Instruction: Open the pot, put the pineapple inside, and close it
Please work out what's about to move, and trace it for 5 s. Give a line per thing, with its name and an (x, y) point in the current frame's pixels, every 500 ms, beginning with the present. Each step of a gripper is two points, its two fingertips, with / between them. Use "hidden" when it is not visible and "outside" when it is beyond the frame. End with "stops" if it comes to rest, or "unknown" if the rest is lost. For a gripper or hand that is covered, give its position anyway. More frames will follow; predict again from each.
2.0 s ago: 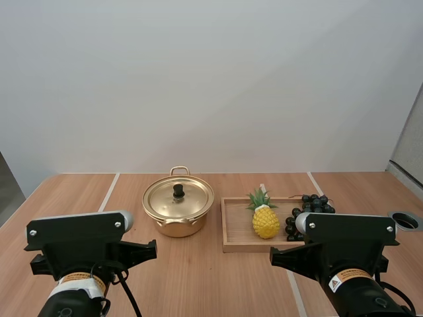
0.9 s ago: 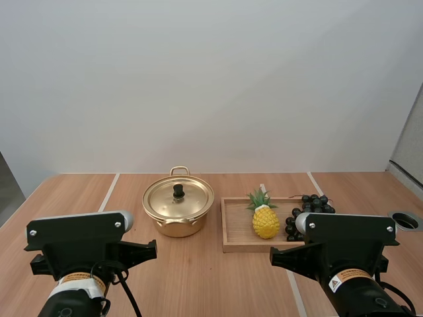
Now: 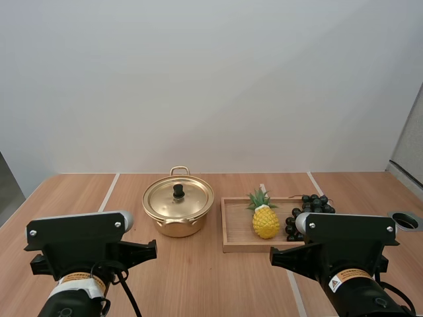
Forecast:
robot's left gripper: (110, 228)/(110, 228) (110, 228)/(110, 228) (110, 228)/(110, 228) (106, 228)/(106, 228) (97, 203)/(97, 203) (43, 149)/(51, 149) (26, 143)/(94, 157) (53, 47)/(125, 68) (134, 94)/(172, 104) (161, 166)/(187, 174) (168, 173)/(190, 181)
robot's right gripper: (310, 236)/(310, 236) (310, 236)/(310, 236) (313, 236)/(313, 236) (313, 236)/(313, 236) (323, 225)/(323, 225) (358, 176)/(396, 182) (387, 141)/outside outside (373, 76)/outside (365, 85)/outside (359, 87)/(411, 83)

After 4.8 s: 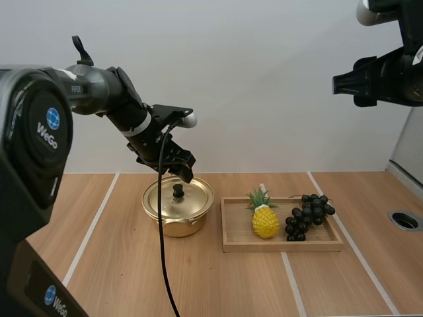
gold pot lid with black knob: (178, 197) (178, 197) (178, 197) (176, 195) (177, 131) hidden hidden hidden hidden hidden hidden
robot's left gripper: (166, 172)/(190, 180) (166, 177)/(187, 185) (167, 184)/(187, 192) (173, 186)/(181, 189) (178, 126)/(187, 129) outside outside outside outside outside outside
robot's right gripper: (362, 85)/(421, 78) (371, 89)/(397, 87) (360, 90)/(409, 86) (359, 90)/(409, 87) (341, 95)/(388, 90) (281, 115)/(322, 111) (267, 157)/(299, 157) (262, 188)/(290, 185) (250, 202)/(277, 203) (249, 212)/(275, 213) (253, 224)/(279, 225)

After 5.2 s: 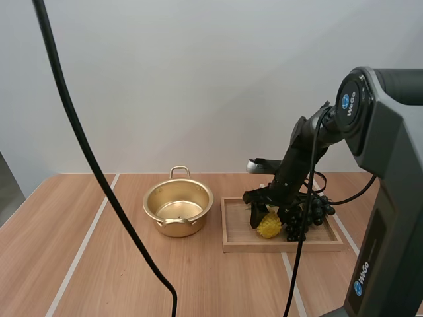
yellow toy pineapple: (266, 221) (261, 182) (265, 102) (270, 30) hidden (190, 88) (185, 153) (186, 190) (176, 207) stops
robot's right gripper: (253, 225)/(276, 225) (250, 196)/(273, 195) (245, 87)/(270, 86) (255, 27)/(286, 23) outside (188, 75)/(214, 67) (177, 162)/(196, 150) (180, 197)/(197, 187) (177, 210)/(192, 198) (168, 197)/(183, 179) (214, 98)/(242, 85)

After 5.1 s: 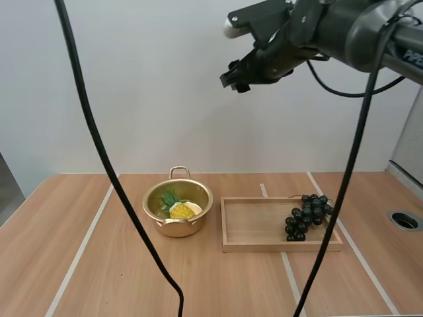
gold pot lid with black knob: hidden (131, 4) (154, 114) (168, 165) (174, 186) (176, 190) (178, 195) stops
robot's left gripper: outside outside (151, 104)/(163, 108) (169, 162)/(178, 167) (173, 181)/(181, 185) (177, 180)/(185, 184) (178, 189)/(186, 192) (176, 189)/(186, 193) (172, 171)/(193, 180) (130, 6)/(172, 20) (69, 13)/(139, 36)
robot's right gripper: (233, 81)/(263, 70) (294, 4)/outside (305, 4)/outside (303, 23)/(352, 7) (303, 31)/(351, 15) (303, 33)/(351, 17) (303, 33)/(351, 17) (310, 34)/(359, 16) (311, 31)/(360, 12) (315, 15)/(368, 4) (315, 46)/(371, 35)

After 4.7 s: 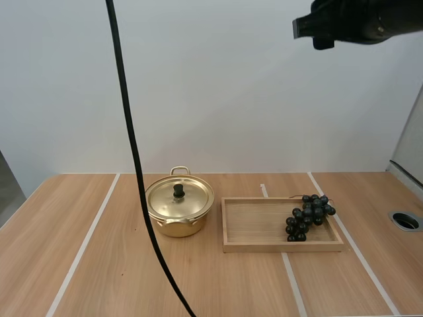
robot's left gripper: outside (51, 21)/(132, 46) (31, 145)/(93, 141) (73, 206)/(120, 202) (83, 223)/(127, 218) (83, 230)/(127, 223) (84, 230)/(128, 223) (90, 230)/(132, 224) (118, 227)/(119, 227) (123, 227)/(123, 227) (123, 227)/(123, 227)
robot's right gripper: (315, 21)/(367, 11) (311, 37)/(368, 34) (297, 149)/(344, 144) (285, 217)/(325, 213) (283, 232)/(322, 231) (286, 230)/(326, 227) (289, 237)/(324, 234) (308, 236)/(308, 236) stops

